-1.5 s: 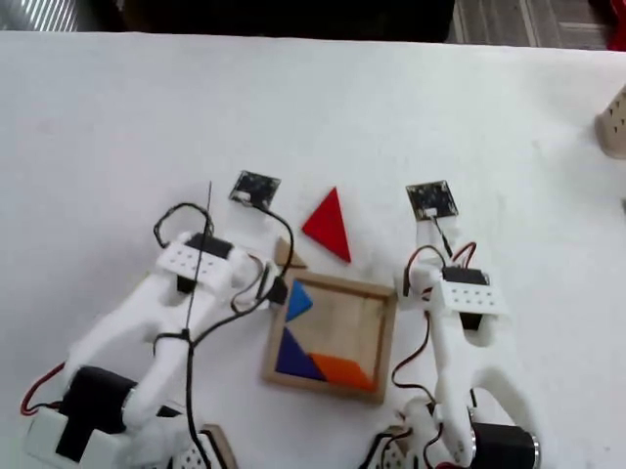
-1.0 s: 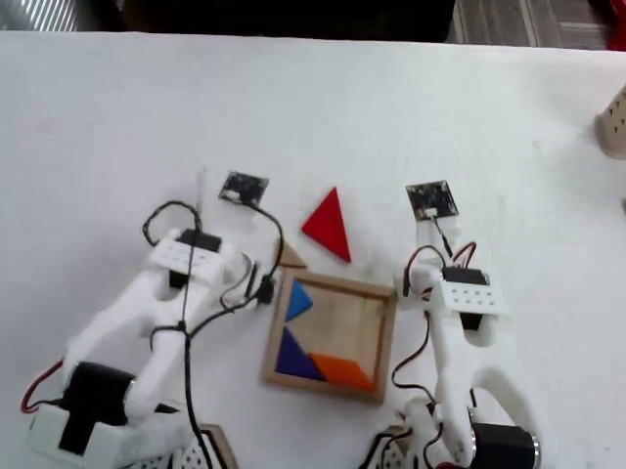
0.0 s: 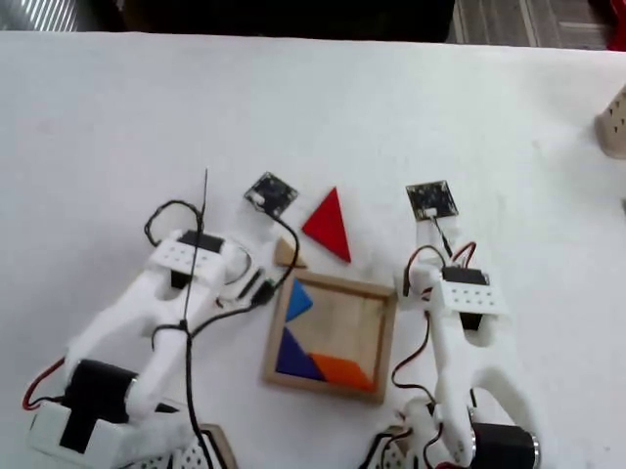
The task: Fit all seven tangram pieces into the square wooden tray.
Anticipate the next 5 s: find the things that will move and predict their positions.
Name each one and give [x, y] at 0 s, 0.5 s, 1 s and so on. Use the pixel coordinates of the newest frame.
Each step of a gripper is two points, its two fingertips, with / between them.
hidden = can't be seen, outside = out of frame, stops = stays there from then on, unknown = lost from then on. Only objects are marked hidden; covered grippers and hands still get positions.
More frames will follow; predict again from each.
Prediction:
green square piece: hidden hidden hidden hidden [246, 271] [250, 275] hidden hidden [261, 243] stops
small blue triangle: [297, 301] [297, 301] [297, 301] [297, 301] [297, 301] [297, 301] [307, 302] [312, 302] stops
left gripper: [235, 278]/[262, 300] [236, 275]/[256, 294] [237, 272]/[250, 288] [227, 268]/[246, 297] [223, 265]/[242, 297] [236, 265]/[247, 295] [246, 265]/[258, 286] [250, 264]/[264, 280] [238, 247]/[266, 263] [242, 240]/[273, 257] [245, 237]/[276, 254]

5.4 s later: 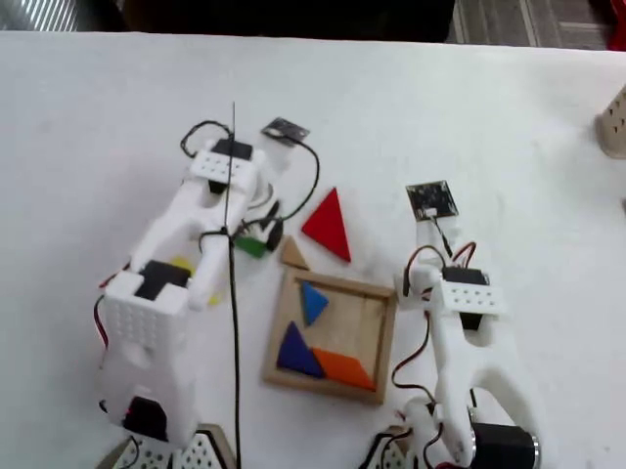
green square piece: [254, 240] [243, 245] hidden hidden hidden [345, 327] [345, 327] [345, 327] [345, 327] [345, 327] hidden
left gripper: [242, 235]/[272, 250] [232, 240]/[262, 255] [274, 279]/[302, 299] [317, 318]/[342, 343] [305, 310]/[330, 335] [245, 280]/[273, 297] [161, 283]/[190, 284] [156, 286]/[179, 288] [150, 289]/[168, 292] stops
right gripper: [415, 299]/[402, 300] [415, 299]/[402, 300] [424, 298]/[411, 298] [433, 297]/[420, 297] [436, 296]/[424, 296] [432, 292]/[419, 292] [407, 278]/[393, 280] [376, 288]/[362, 292] [345, 299]/[332, 303] [329, 307]/[317, 314] [332, 316]/[321, 323]

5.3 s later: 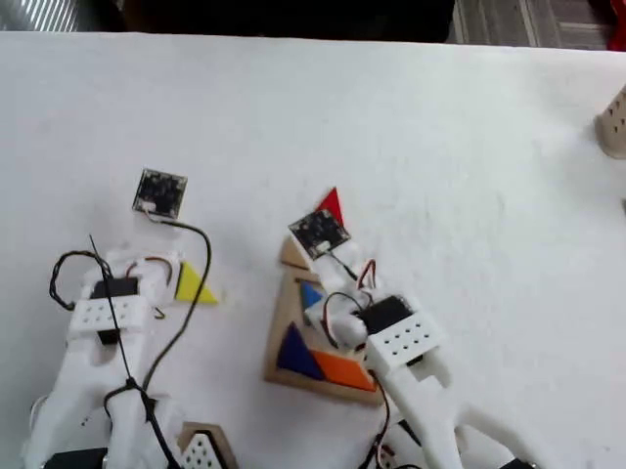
green square piece: hidden hidden hidden [347, 335] [345, 335] [343, 334] [342, 334] [342, 335] [341, 335] [330, 334] [319, 334]
small blue triangle: [312, 302] hidden hidden [304, 302] [301, 303] [298, 304] stops
right gripper: [336, 321]/[325, 328] [327, 318]/[316, 325] [320, 324]/[310, 333] [327, 315]/[317, 323] [325, 312]/[314, 320] [320, 310]/[309, 319] [328, 314]/[318, 322] [346, 321]/[335, 329] [364, 327]/[353, 335] [352, 327]/[342, 335] [341, 327]/[331, 335]

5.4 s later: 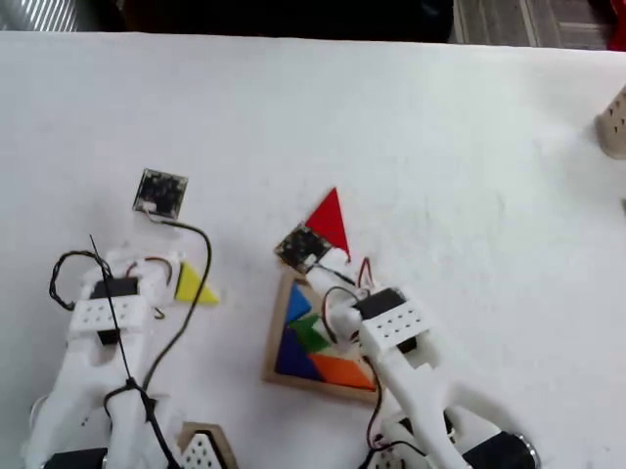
green square piece: [310, 333] [304, 336] [302, 337] [302, 336] [302, 336] [302, 336] [302, 336] [302, 336] [302, 336] [301, 339] [300, 345]
small tan triangle: [292, 255] [292, 255] [292, 255] [292, 255] [292, 255] [292, 255] hidden [292, 257] [295, 258] [290, 264] [278, 271]
small blue triangle: [296, 304] [291, 309] [289, 311] [289, 311] [289, 311] [289, 311] [289, 311] [289, 311] [289, 311] [287, 314] [284, 320]
dark purple triangle: [293, 360] [291, 365] [290, 367] [290, 367] [290, 367] [290, 367] [290, 367] [290, 367] [290, 367] [290, 371] [290, 377]
square wooden tray: [329, 336] [324, 340] [323, 341] [323, 341] [323, 341] [323, 341] [323, 341] [323, 341] [323, 341] [323, 343] [323, 348]
left gripper: [149, 289]/[166, 293] [149, 289]/[166, 293] [149, 289]/[166, 293] [149, 289]/[166, 293] [156, 289]/[175, 293] [218, 278]/[251, 280] [271, 258]/[318, 255] [270, 251]/[311, 248] [278, 257]/[316, 257] [287, 255]/[310, 256] [283, 251]/[296, 252]
right gripper: [332, 326]/[323, 335] [338, 328]/[329, 337] [343, 330]/[334, 339] [347, 333]/[338, 341] [367, 332]/[357, 340] [419, 326]/[406, 330] stops

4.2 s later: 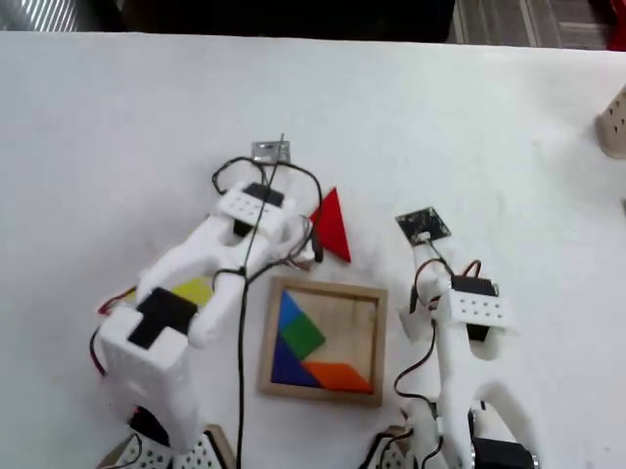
green square piece: [302, 336] [300, 341] [300, 348] [300, 348] [300, 348] [299, 352] [296, 358] stops
small tan triangle: [295, 258] [287, 268] [272, 273] [281, 279] [286, 278] [283, 275] [273, 268] [265, 258] [258, 248] stops
small blue triangle: [289, 311] [286, 316] [283, 323] [283, 323] [283, 323] [280, 328] [277, 335] stops
dark purple triangle: [290, 367] [290, 373] [291, 380] [291, 380] [291, 380] [291, 385] [291, 392] stops
orange parallelogram: [337, 376] [338, 380] [340, 384] [340, 384] [340, 384] [341, 386] stops
square wooden tray: [323, 341] [323, 345] [323, 350] [323, 350] [323, 350] [322, 353] stops
left gripper: [282, 260]/[319, 261] [291, 252]/[304, 253] [278, 250]/[291, 252] [267, 285]/[302, 294] [278, 276]/[306, 281] [282, 261]/[298, 265] [273, 250]/[291, 255] [264, 243]/[288, 252] [254, 236]/[285, 248] [244, 218]/[275, 238] [242, 223]/[271, 252]

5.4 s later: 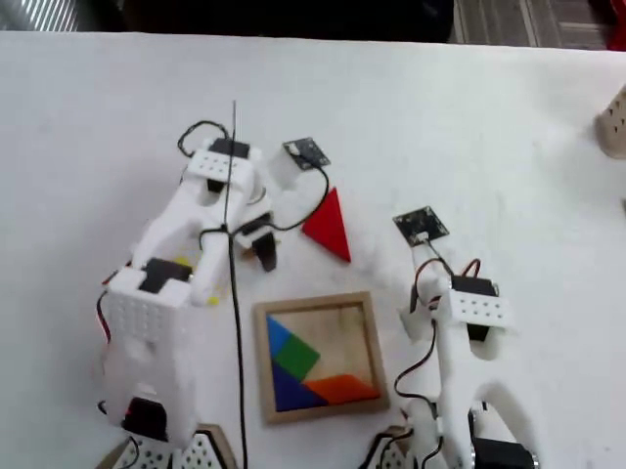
small tan triangle: [254, 249] hidden hidden [231, 237] [222, 237] stops
left gripper: [242, 234]/[269, 271] [249, 228]/[264, 244] [243, 214]/[255, 230] [220, 217]/[251, 242] [209, 217]/[240, 240] [209, 220]/[238, 246] [209, 224]/[236, 251] [214, 224]/[236, 247] [212, 223]/[236, 247] [211, 223]/[236, 248] [217, 225]/[235, 246]

